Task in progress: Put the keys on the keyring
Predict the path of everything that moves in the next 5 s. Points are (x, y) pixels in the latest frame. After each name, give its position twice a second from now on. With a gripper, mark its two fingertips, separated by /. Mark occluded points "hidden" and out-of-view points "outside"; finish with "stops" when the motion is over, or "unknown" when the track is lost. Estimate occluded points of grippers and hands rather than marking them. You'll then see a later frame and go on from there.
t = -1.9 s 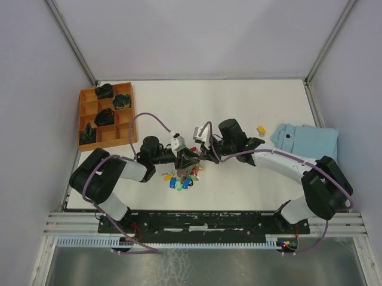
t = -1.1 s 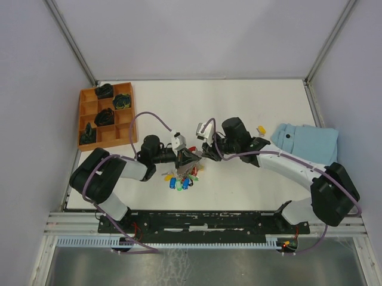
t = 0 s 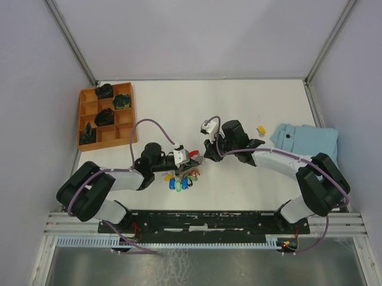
key with yellow tag: (261, 130) (261, 130) (261, 130) (261, 130) hidden (261, 130) (260, 130) (254, 134) hidden hidden (246, 143)
robot's left gripper: (199, 163)/(199, 163) (196, 162)/(196, 162) (195, 160)/(195, 160) (195, 160)/(195, 160) (194, 155)/(194, 155) stops
robot's right gripper: (204, 155)/(205, 153) (205, 154)/(207, 152) (203, 160)/(204, 156) (220, 144)/(225, 140) (251, 136)/(256, 135) (263, 131)/(267, 131) (261, 132)/(265, 131) (258, 134)/(258, 134) (233, 150)/(233, 150) (244, 144)/(247, 143) (247, 141)/(249, 140)

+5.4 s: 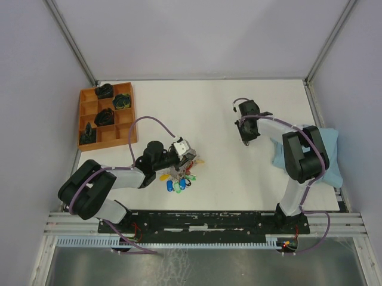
key with yellow tag: (246, 142) (242, 144) (228, 153) (224, 160) (227, 161) (227, 161) (227, 161) (229, 160) (217, 161) (211, 165) (215, 168)
robot's right gripper: (246, 140)/(248, 140) (243, 143)/(243, 143) (227, 150)/(227, 150) (229, 161)/(229, 161) (234, 161)/(236, 160) (231, 160)/(234, 158) (233, 162)/(235, 162) (234, 162)/(234, 162) (222, 155)/(222, 155) (213, 162)/(213, 162) (219, 167)/(219, 167)

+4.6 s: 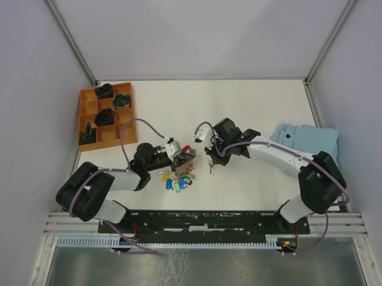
key with yellow tag: (211, 166) (216, 169) (216, 169) (216, 169) (216, 166) (216, 165) (216, 168) (216, 167) (216, 163) (211, 158) (203, 162)
robot's right gripper: (214, 162)/(214, 162) (221, 169)/(221, 169) (220, 170)/(221, 169) (221, 170)/(221, 170) (223, 168)/(223, 168) (221, 168)/(221, 168) (221, 169)/(221, 169) (221, 169)/(221, 169) (220, 158)/(220, 158) (212, 158)/(212, 158) (202, 161)/(202, 161)

